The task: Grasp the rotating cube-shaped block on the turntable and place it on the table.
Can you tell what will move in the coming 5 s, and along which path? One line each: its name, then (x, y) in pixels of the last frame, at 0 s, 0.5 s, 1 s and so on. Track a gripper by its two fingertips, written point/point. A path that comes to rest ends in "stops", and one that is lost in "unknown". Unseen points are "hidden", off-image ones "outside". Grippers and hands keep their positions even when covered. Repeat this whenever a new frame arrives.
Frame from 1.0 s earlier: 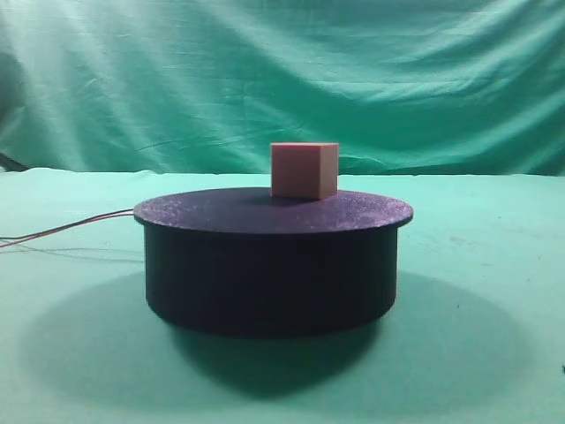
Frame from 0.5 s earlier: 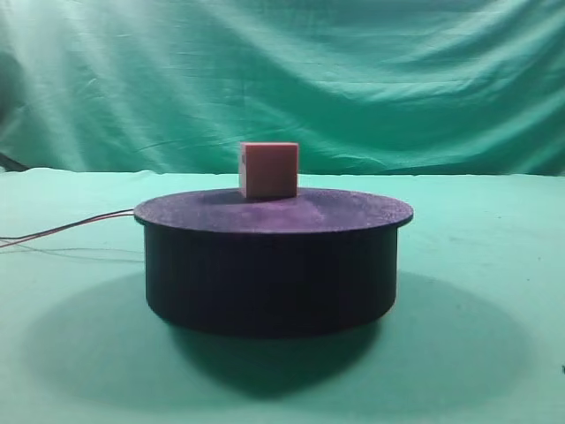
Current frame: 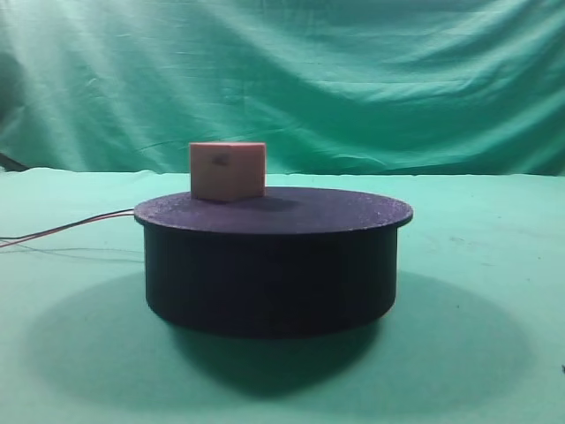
pink cube block: (228, 171) (207, 175) (219, 180) (261, 183) (310, 182) (336, 178) (325, 118) (420, 191) (494, 255) stops
black robot gripper: outside outside outside (411, 0)/(496, 42) (317, 33)/(415, 82) (297, 149)/(390, 157) (321, 122)/(370, 122) (419, 199)/(469, 197) (463, 235)/(547, 232) outside outside

